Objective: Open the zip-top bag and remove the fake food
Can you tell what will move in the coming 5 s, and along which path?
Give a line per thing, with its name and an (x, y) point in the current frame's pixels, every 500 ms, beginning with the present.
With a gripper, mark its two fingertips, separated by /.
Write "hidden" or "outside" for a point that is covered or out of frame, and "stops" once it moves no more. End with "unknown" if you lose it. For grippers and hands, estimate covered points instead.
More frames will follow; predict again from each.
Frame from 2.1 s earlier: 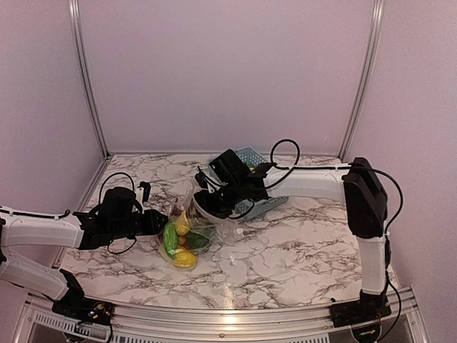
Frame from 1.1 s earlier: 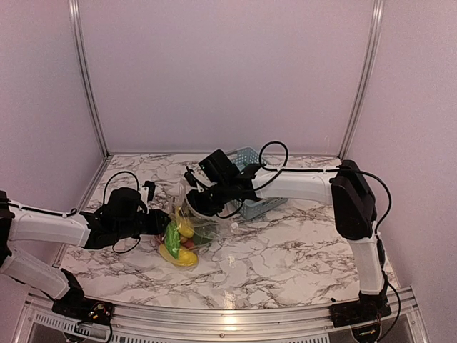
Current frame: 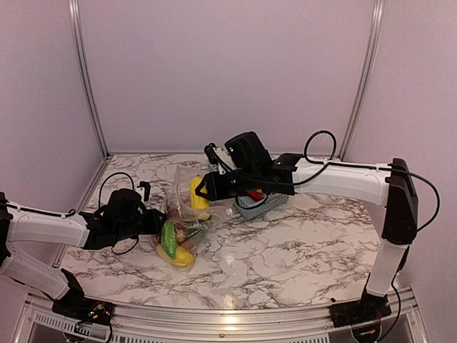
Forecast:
long ridged yellow vegetable: (199, 197) (199, 194) (198, 202) (198, 210) (199, 213) (209, 197) (219, 180) (232, 164) (240, 156) (239, 161) (237, 165)
robot's right gripper: (196, 192)/(205, 191) (195, 189)/(202, 187) (192, 192)/(198, 189) (193, 202)/(199, 198) (193, 212)/(199, 208) (198, 208)/(204, 203) (206, 188)/(211, 184) (236, 147)/(243, 145) (242, 157)/(248, 155) (239, 156)/(246, 156) (234, 152)/(246, 156)

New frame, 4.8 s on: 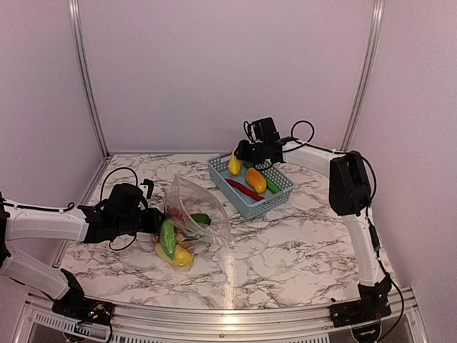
long ridged yellow vegetable: (236, 161) (240, 171) (239, 171) (239, 171) (239, 171) (239, 171) (239, 171) (239, 171) (239, 171) hidden (239, 171)
robot's left gripper: (159, 217)/(164, 217) (159, 217)/(165, 217) (158, 215)/(163, 215) (156, 214)/(162, 214) (157, 214)/(162, 214) (161, 217)/(166, 217) (161, 217)/(167, 218) (173, 214)/(179, 215) (172, 224)/(177, 224) stops
robot's right gripper: (236, 153)/(246, 156) (234, 155)/(246, 159) (237, 139)/(248, 141) (231, 163)/(239, 161) (217, 195)/(223, 192) (210, 216)/(215, 213) (196, 240)/(201, 236) (197, 235)/(203, 231) (197, 226)/(209, 218) (196, 210)/(210, 202) (188, 222)/(201, 213)

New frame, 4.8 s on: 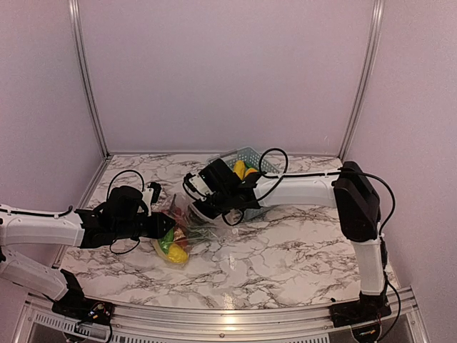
dark green bell pepper: (202, 229) (204, 229) (204, 232) (204, 229) (207, 224) (211, 226) (214, 234) (216, 234) (217, 236) (216, 235) (217, 227)
robot's right gripper: (189, 217)/(202, 209) (190, 234)/(204, 223) (189, 241)/(203, 229) (192, 240)/(206, 230) (197, 224)/(212, 217) (202, 222)/(217, 216) (201, 237)/(217, 230) (204, 232)/(222, 226) (207, 231)/(224, 226) (204, 246)/(221, 239) (206, 236)/(221, 230)

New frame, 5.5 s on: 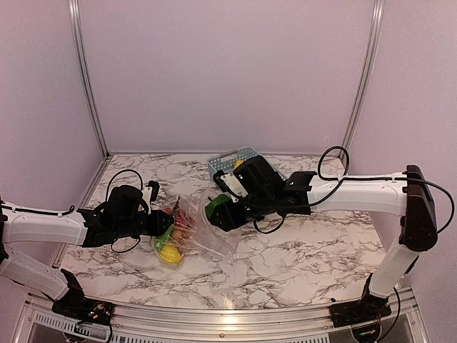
dark green bell pepper: (218, 208) (236, 188) (251, 172) (251, 168) (243, 165) (238, 167) (241, 169) (238, 177) stops
robot's left gripper: (168, 221)/(173, 221) (168, 220)/(173, 220) (168, 220)/(173, 220) (168, 220)/(173, 220) (167, 220)/(172, 220) (167, 220)/(171, 220) (167, 220)/(171, 220) (167, 220)/(172, 221) (167, 220)/(172, 220) (167, 220)/(172, 220) (161, 211)/(166, 211)
robot's right gripper: (212, 221)/(227, 214) (232, 207)/(247, 202) (243, 179)/(258, 177) (245, 172)/(259, 172) (237, 171)/(251, 170) (230, 172)/(243, 173) (233, 174)/(246, 174) (234, 164)/(252, 164) (238, 165)/(251, 164) (234, 183)/(241, 181) (219, 216)/(225, 213)

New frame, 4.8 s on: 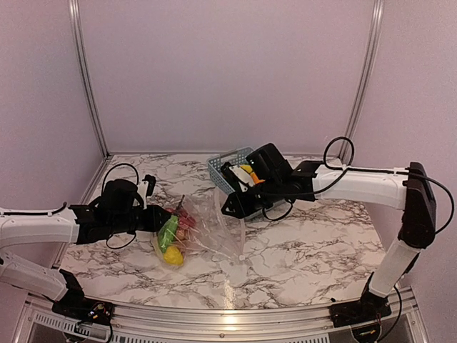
clear zip-top bag: (200, 228) (200, 229) (199, 231) (200, 226) (200, 224) (200, 225) (201, 225) (203, 221) (204, 217) stops
light green gourd: (168, 233) (168, 233) (169, 234) (173, 235) (175, 236) (176, 236) (177, 237) (182, 237) (187, 237) stops
smooth yellow fruit: (171, 254) (170, 254) (170, 254) (169, 254) (169, 254) (169, 254) (169, 254) (172, 253) (176, 253) stops
red fruit bunch: (179, 219) (178, 218) (177, 218) (178, 218) (178, 219) (178, 219) (179, 219) (184, 219) (189, 220) stops
robot's left gripper: (165, 215)/(170, 215) (158, 222)/(163, 222) (160, 227)/(165, 227) (161, 229)/(166, 229) (162, 233)/(167, 233) (163, 234)/(167, 234) (163, 234)/(168, 234) (163, 233)/(168, 233) (174, 231)/(179, 232) stops
robot's right gripper: (223, 211)/(229, 208) (215, 224)/(221, 222) (210, 232)/(216, 231) (203, 231)/(210, 230) (197, 211)/(205, 210) (212, 199)/(223, 195) (210, 213)/(221, 207) (201, 201)/(201, 201) (197, 195)/(197, 195) (202, 196)/(202, 195) (211, 192)/(221, 188)

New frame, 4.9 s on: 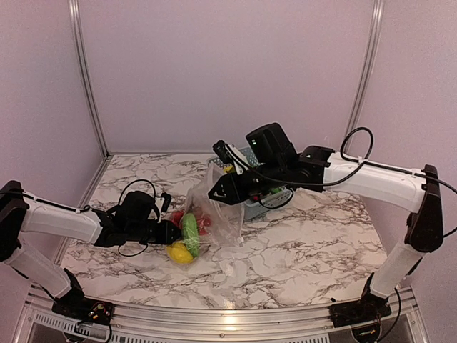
clear zip-top bag: (207, 215) (207, 215) (207, 215) (206, 215) (205, 215) (205, 215) (205, 215) (204, 219) (202, 225) (200, 228) (198, 229)
robot's right gripper: (209, 196)/(217, 193) (228, 179)/(232, 178) (235, 182)/(236, 181) (235, 187)/(235, 187) (228, 198)/(229, 198) (224, 195)/(226, 195) (224, 191)/(224, 191) (209, 210)/(209, 210) (200, 220)/(202, 219) (196, 225)/(199, 224) (190, 228)/(195, 227)

